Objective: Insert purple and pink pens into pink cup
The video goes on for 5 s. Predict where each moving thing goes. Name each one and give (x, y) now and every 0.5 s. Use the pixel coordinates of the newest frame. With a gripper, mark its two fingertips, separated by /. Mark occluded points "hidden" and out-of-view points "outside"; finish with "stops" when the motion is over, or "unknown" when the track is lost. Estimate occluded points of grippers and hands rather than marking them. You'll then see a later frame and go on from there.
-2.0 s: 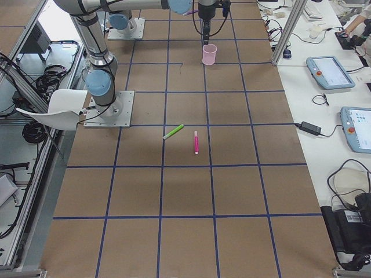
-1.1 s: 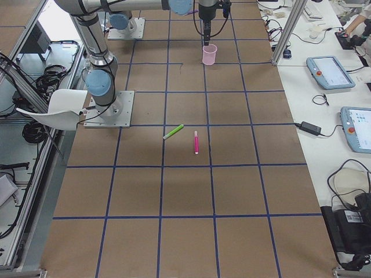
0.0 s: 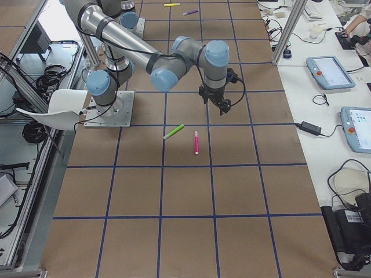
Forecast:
pink pen: (196, 142) (196, 142) (196, 142) (196, 142) (196, 142) (196, 143) (197, 143) (204, 132) (212, 122) (216, 107) (213, 79)
purple pen: (190, 12) (190, 12) (190, 12) (190, 12) (190, 12) (190, 12) (190, 12) (193, 9) (196, 6) (198, 4) hidden
robot's left gripper: outside outside (188, 1)/(193, 4) (189, 6)/(195, 9) (190, 7)/(196, 10) (190, 9)/(195, 11) (190, 10)/(194, 12) (192, 12)/(193, 12) (195, 8)/(196, 9) (202, 1)/(203, 2) outside/(208, 0)
robot's right gripper: (206, 104)/(221, 114) (200, 130)/(217, 133) (196, 140)/(212, 139) (189, 144)/(204, 143) (189, 145)/(203, 143) (191, 146)/(203, 144) (194, 148)/(203, 146) (198, 148)/(201, 148) (208, 142)/(212, 141) (216, 106)/(219, 106) (213, 70)/(216, 70)

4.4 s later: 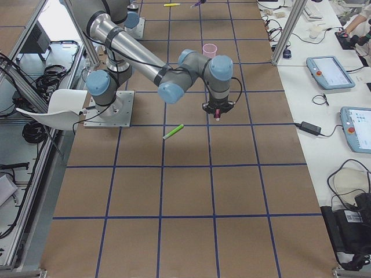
pink pen: (217, 114) (214, 86) (210, 58) (208, 46) (208, 48) (208, 50) (208, 52) stops
purple pen: (198, 4) hidden hidden hidden hidden hidden hidden hidden hidden hidden (215, 37)
robot's left gripper: (201, 3)/(201, 4) outside (210, 4)/(211, 5) (210, 8)/(211, 9) (210, 10)/(211, 11) (211, 10)/(212, 11) (214, 11)/(215, 12) (215, 10)/(216, 11) (215, 14)/(216, 15) (216, 22)/(218, 22) (219, 29)/(220, 30)
robot's right gripper: (215, 117)/(219, 117) (214, 78)/(217, 78) (208, 54)/(211, 54) (207, 48)/(209, 49) (205, 48)/(207, 49) (204, 51)/(207, 51) (206, 51)/(210, 51) (204, 46)/(217, 47) (209, 43)/(222, 44) (207, 40)/(219, 46) (204, 34)/(209, 44)

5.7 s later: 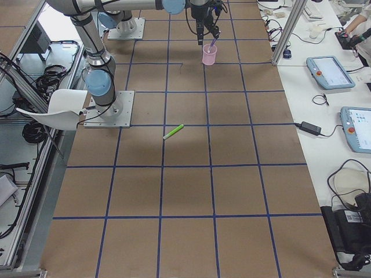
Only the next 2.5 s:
robot's left gripper: (216, 37)/(217, 38) (214, 38)/(215, 39) (212, 34)/(219, 38) (212, 25)/(219, 31) (209, 10)/(212, 18) outside/(206, 6)
robot's right gripper: (200, 33)/(200, 44) (200, 33)/(200, 44) (200, 34)/(200, 44) (200, 34)/(200, 45) (202, 32)/(203, 43) (207, 30)/(207, 42)

